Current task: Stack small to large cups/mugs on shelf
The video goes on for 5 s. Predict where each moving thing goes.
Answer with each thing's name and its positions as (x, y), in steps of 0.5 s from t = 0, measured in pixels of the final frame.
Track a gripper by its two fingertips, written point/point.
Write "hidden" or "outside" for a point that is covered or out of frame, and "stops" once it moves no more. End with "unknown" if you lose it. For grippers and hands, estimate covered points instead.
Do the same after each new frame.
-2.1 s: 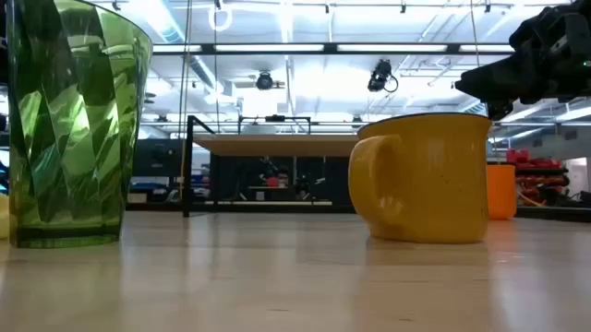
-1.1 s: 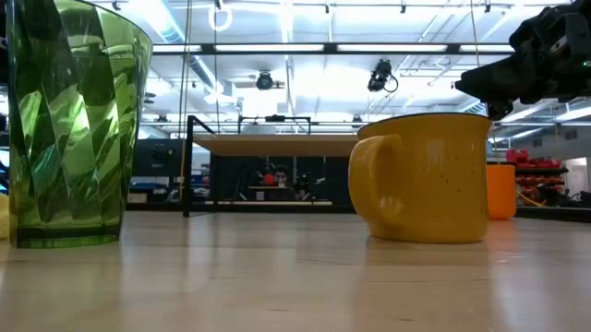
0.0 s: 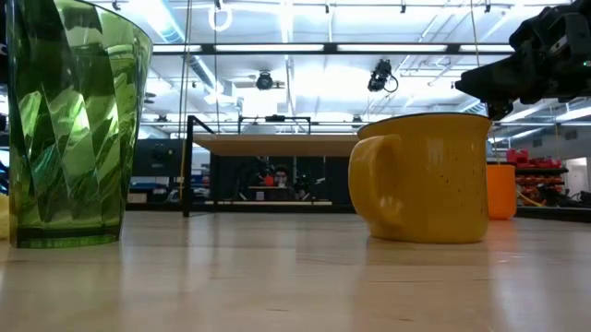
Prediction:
robot's left gripper: (130, 75)/(127, 74) (136, 52)/(134, 49) (140, 16)/(139, 13) (147, 21)/(146, 18) (147, 22)/(146, 18) (147, 22)/(146, 18) (147, 21)/(146, 19) (148, 22)/(146, 18) outside outside (144, 1)/(144, 0)
robot's right gripper: (461, 80)/(456, 88) (461, 80)/(456, 88) (461, 73)/(455, 82) (462, 39)/(457, 54) (462, 39)/(457, 54) (461, 39)/(457, 54) (461, 39)/(457, 54) (461, 39)/(457, 55) stops

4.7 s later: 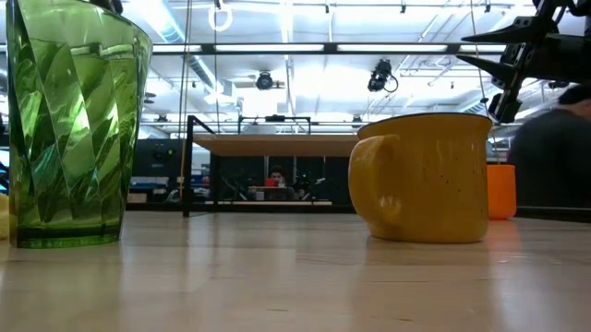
robot's left gripper: outside (136, 5)/(136, 5) (105, 17)/(106, 16) (77, 12)/(77, 11) (68, 26)/(69, 23) (83, 17)/(83, 15) (89, 24)/(92, 14) (89, 25)/(92, 14) (97, 16)/(100, 4) (56, 50)/(60, 39) (66, 51)/(70, 38)
robot's right gripper: (461, 43)/(456, 59) (462, 42)/(457, 58) (463, 42)/(458, 58) (462, 44)/(458, 60) (462, 48)/(458, 64) (462, 47)/(458, 63) outside outside outside outside outside

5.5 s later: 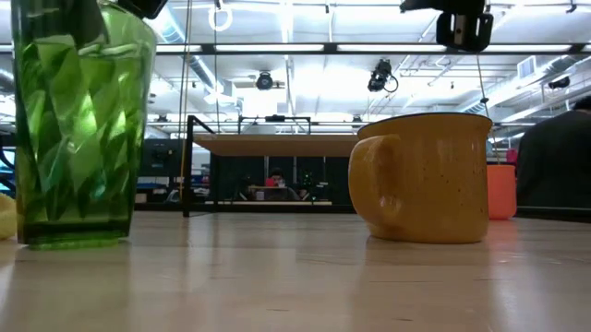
green faceted tumbler: (81, 120) (79, 121) (78, 122) (77, 123) (83, 121) (110, 115) (147, 74) (195, 51) (244, 51) (262, 70) (254, 79)
robot's left gripper: (77, 54)/(81, 43) (102, 49)/(107, 38) (89, 32)/(93, 22) (80, 60)/(84, 48) (89, 79)/(93, 69) (102, 79)/(103, 78) (139, 39)/(140, 38) (181, 12)/(181, 12) (229, 31)/(230, 31) (239, 56)/(239, 56) (233, 62)/(233, 61)
robot's right gripper: outside/(405, 11) outside/(403, 19) outside/(401, 17) outside/(401, 18) outside/(401, 18) outside/(401, 18) outside/(401, 18) outside/(400, 19) (375, 21)/(380, 40) (408, 20)/(412, 36) (412, 24)/(414, 35)

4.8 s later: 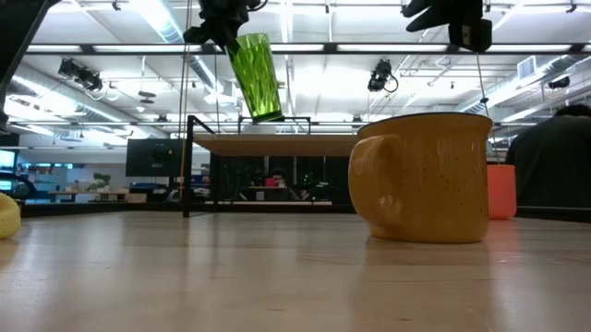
green faceted tumbler: (256, 77) (252, 81) (243, 90) (234, 88) (237, 91) (239, 92) (244, 93) (253, 96) (262, 98) stops
robot's left gripper: (235, 60)/(235, 60) (232, 62)/(232, 62) (222, 72)/(222, 72) (214, 67)/(215, 67) (217, 76)/(219, 75) (217, 77)/(219, 76) (221, 64)/(225, 62) (223, 52)/(227, 50) (206, 12)/(209, 10) (206, 5)/(208, 3) (206, 7)/(207, 5)
robot's right gripper: (408, 18)/(411, 31) (412, 24)/(414, 35) (418, 17)/(420, 28) (411, 24)/(413, 35) (404, 31)/(407, 41) (404, 32)/(407, 42) (404, 32)/(407, 41) (402, 32)/(405, 41) (359, 3)/(362, 11) (333, 58)/(335, 62) (299, 91)/(299, 91)

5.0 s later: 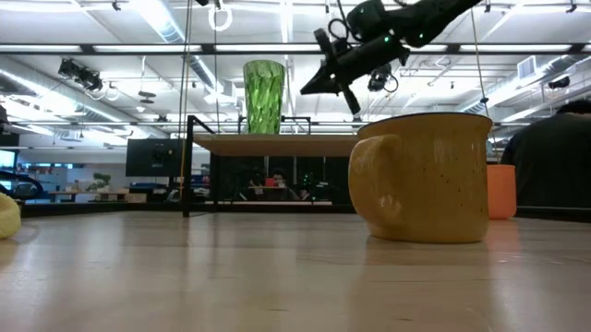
green faceted tumbler: (264, 99) (261, 98) (257, 98) (255, 97) stops
robot's left gripper: (206, 7)/(207, 5) (208, 6)/(209, 5) (208, 6)/(208, 5) (205, 7)/(207, 6) (209, 6)/(209, 6) (213, 11)/(213, 11) (207, 37)/(209, 36) (209, 47)/(211, 46) (221, 79)/(223, 77) (228, 95)/(231, 91) (224, 99)/(228, 94)
robot's right gripper: (299, 91)/(299, 91) (284, 98)/(284, 98) (274, 94)/(275, 94) (278, 92)/(278, 93) (323, 43)/(323, 44) outside outside outside outside/(538, 11) (482, 48)/(491, 58) (454, 101)/(463, 109)

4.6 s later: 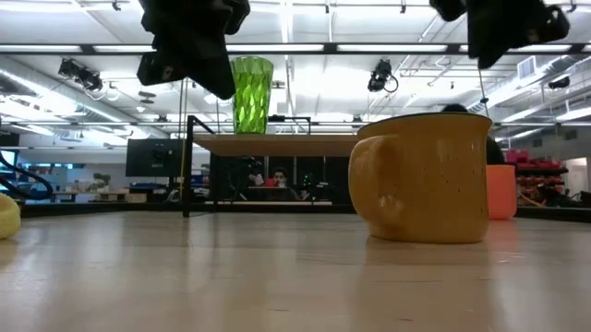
mustard yellow mug: (421, 178) (421, 178) (421, 178) (421, 178) (418, 179) (409, 182) (403, 182) (398, 182) (373, 153) (383, 108) (366, 66)
robot's left gripper: (226, 98)/(229, 94) (225, 99)/(228, 94) (226, 98)/(230, 92) (228, 98)/(232, 91) (235, 99)/(239, 93) (239, 98)/(243, 93) (242, 99)/(246, 94) (244, 101)/(247, 96) stops
robot's right gripper: (478, 59)/(488, 69) (447, 108)/(457, 116) (450, 132)/(459, 138) (446, 144)/(457, 151) (433, 150)/(443, 156) (420, 160)/(426, 163) (420, 160)/(425, 163) (412, 159)/(414, 161) (384, 130)/(385, 131) (388, 92)/(388, 93) (373, 57)/(373, 58)

